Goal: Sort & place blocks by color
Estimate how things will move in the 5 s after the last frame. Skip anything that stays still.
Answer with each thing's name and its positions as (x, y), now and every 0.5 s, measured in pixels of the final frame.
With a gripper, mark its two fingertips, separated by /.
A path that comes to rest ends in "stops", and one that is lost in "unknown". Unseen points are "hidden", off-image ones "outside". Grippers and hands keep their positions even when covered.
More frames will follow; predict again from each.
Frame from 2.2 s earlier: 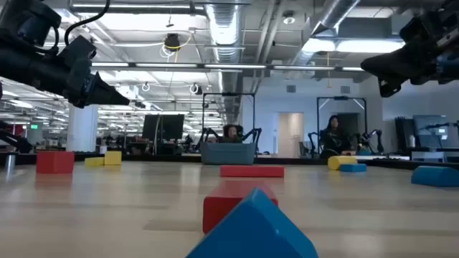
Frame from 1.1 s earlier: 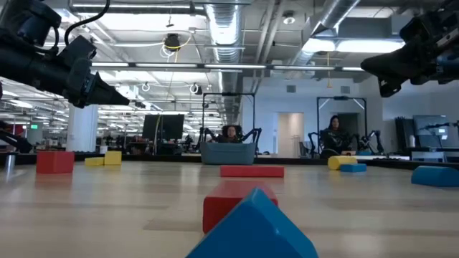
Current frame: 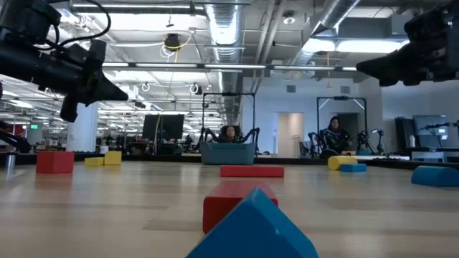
robot's left gripper: (127, 99)/(127, 99) (128, 91)/(128, 91) (156, 67)/(156, 67) (185, 40)/(186, 39) (178, 60)/(183, 56) (183, 48)/(189, 43) (179, 18)/(186, 13) (181, 73)/(188, 71) (115, 138)/(129, 139) (104, 148)/(123, 152) (104, 156)/(117, 160)
robot's right gripper: (358, 68)/(356, 70) (353, 71)/(351, 76) (355, 76)/(353, 81) (348, 89)/(350, 92) (343, 93)/(346, 96) (335, 96)/(338, 97) (287, 70)/(289, 72) (280, 91)/(282, 93) (268, 89)/(270, 91) (266, 87)/(272, 93) (269, 90)/(276, 96)

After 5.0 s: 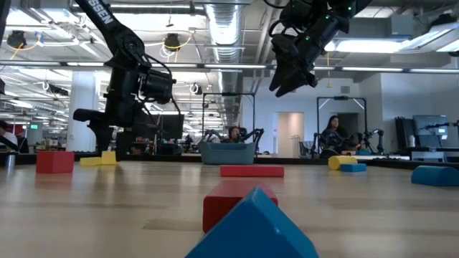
yellow cube block: (110, 158) (118, 156) (164, 113) (195, 76) (217, 31) (224, 11) (223, 9) (218, 5) (223, 15) (234, 75) (235, 122)
flat yellow block: (92, 161) (92, 158) (82, 160) stops
robot's left gripper: (104, 156)/(117, 160) (113, 153)/(121, 155) (165, 113)/(172, 109) (192, 83)/(196, 76) (220, 34)/(221, 29) (225, 4)/outside (225, 7)/(226, 2) (219, 14)/(222, 8) (222, 13)/(224, 7) (238, 80)/(243, 77) (235, 128)/(239, 127)
robot's right gripper: (269, 90)/(276, 96) (265, 73)/(271, 82) (250, 27)/(253, 40) (255, 2)/(257, 17) outside/(264, 22) outside/(227, 3) outside/(225, 19) outside/(255, 13) outside/(263, 21) (297, 15)/(305, 35) (317, 37)/(330, 50)

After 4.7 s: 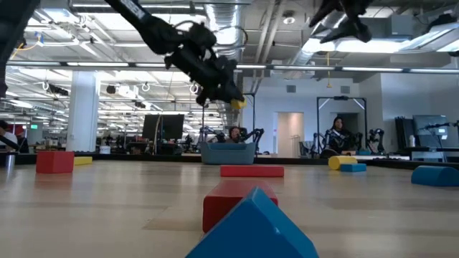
yellow cube block: (238, 102) (233, 135) hidden hidden hidden hidden hidden hidden hidden hidden hidden
robot's left gripper: (239, 105)/(243, 101) (231, 134)/(237, 133) (222, 139)/(231, 134) (234, 95)/(241, 89) (186, 101)/(192, 100) (115, 121)/(122, 124) (100, 138)/(110, 142) (89, 136)/(101, 141) (85, 153)/(99, 157) (81, 156)/(95, 160) (74, 145)/(87, 150)
robot's right gripper: (309, 26)/(320, 43) (318, 41)/(331, 51) (307, 57)/(321, 65) (334, 91)/(351, 95) (285, 99)/(304, 113) (291, 63)/(309, 85) (325, 71)/(341, 89) (339, 72)/(354, 86) (319, 88)/(336, 96) (301, 95)/(317, 103) (304, 98)/(319, 105)

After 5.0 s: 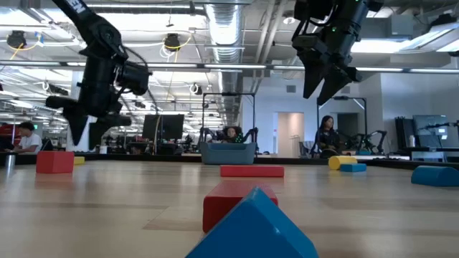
flat yellow block: (75, 161) (69, 161) (123, 146) (192, 93) (212, 111) (217, 133) hidden hidden hidden hidden hidden
robot's left gripper: (74, 145)/(87, 150) (59, 164)/(74, 168) (120, 152)/(124, 152) (203, 87)/(207, 84) (213, 111)/(217, 110) (216, 124)/(221, 122) (215, 120)/(222, 115) (215, 100)/(222, 96) (209, 109)/(217, 106) (213, 105)/(221, 103) (217, 99)/(226, 95)
robot's right gripper: (304, 98)/(319, 105) (308, 99)/(322, 105) (317, 76)/(329, 88) (322, 49)/(337, 62) (320, 51)/(338, 67) (319, 47)/(339, 64) (315, 58)/(334, 68) (317, 110)/(337, 111) (334, 159)/(356, 154) (337, 154)/(354, 150) (336, 154)/(352, 155)

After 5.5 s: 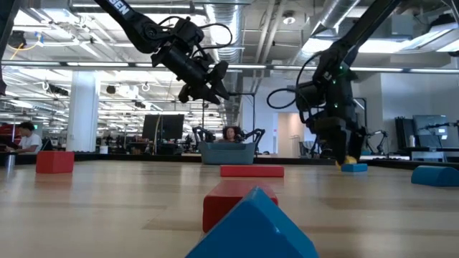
yellow cylinder block: (346, 163) (323, 139) (301, 115) (273, 62) (256, 51) (250, 67) (248, 68) (243, 39) (232, 87) (220, 136) hidden
robot's left gripper: (220, 102)/(228, 98) (220, 103)/(228, 98) (236, 89)/(242, 85) (264, 45)/(268, 42) (262, 47)/(268, 44) (251, 73)/(254, 73) (254, 68)/(257, 68) (252, 39)/(254, 37) (241, 75)/(243, 74) (225, 130)/(230, 130) (220, 113)/(225, 112)
robot's right gripper: (343, 165)/(357, 165) (340, 169)/(352, 169) (288, 107)/(300, 121) (261, 31)/(262, 57) (248, 34)/(249, 61) (247, 60)/(254, 83) (243, 54)/(250, 77) (245, 20)/(246, 49) (266, 19)/(276, 46) (278, 36)/(296, 60) (275, 29)/(292, 54)

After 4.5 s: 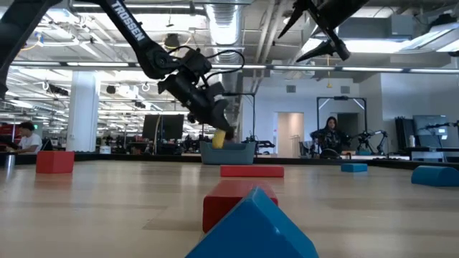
robot's left gripper: (225, 130)/(230, 130) (220, 113)/(225, 112) (204, 71)/(204, 71) (225, 36)/(225, 36) (196, 26)/(196, 26) (140, 41)/(140, 41) (73, 104)/(73, 104) (65, 142)/(65, 142) (105, 140)/(114, 136) (134, 133)/(144, 127) (143, 133)/(153, 129)
robot's right gripper: (278, 36)/(296, 60) (275, 29)/(292, 54) (280, 40)/(291, 64) (330, 42)/(327, 69) outside/(296, 39) outside/(203, 29) (216, 48)/(252, 74) (292, 114)/(313, 111) (339, 144)/(339, 138) (363, 156)/(346, 154) (362, 176)/(346, 169)

